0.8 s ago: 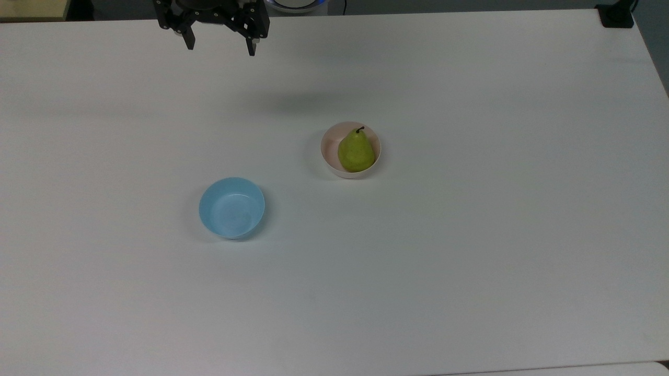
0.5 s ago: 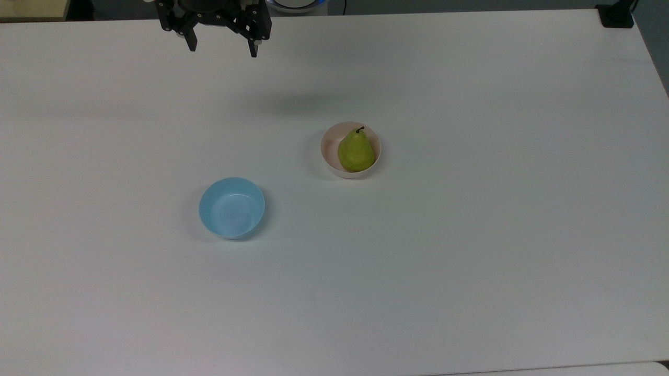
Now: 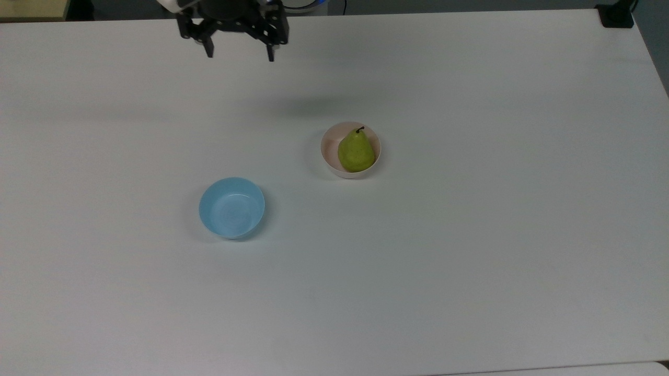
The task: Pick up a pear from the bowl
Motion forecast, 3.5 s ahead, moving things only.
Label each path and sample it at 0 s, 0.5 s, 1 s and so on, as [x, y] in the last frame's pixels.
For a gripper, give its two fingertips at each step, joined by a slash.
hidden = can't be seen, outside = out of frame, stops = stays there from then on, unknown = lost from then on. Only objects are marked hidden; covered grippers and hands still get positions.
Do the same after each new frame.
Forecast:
green pear: [356, 151] [356, 151] [356, 151] [358, 152] [360, 152] [358, 139] [284, 114] [260, 139]
gripper: [218, 54]/[272, 58] [290, 103]/[342, 100] [328, 142]/[374, 137] [334, 149]/[376, 143] [346, 152]/[376, 146] [341, 142]/[373, 136] [264, 108]/[298, 101] [239, 131]/[271, 125]

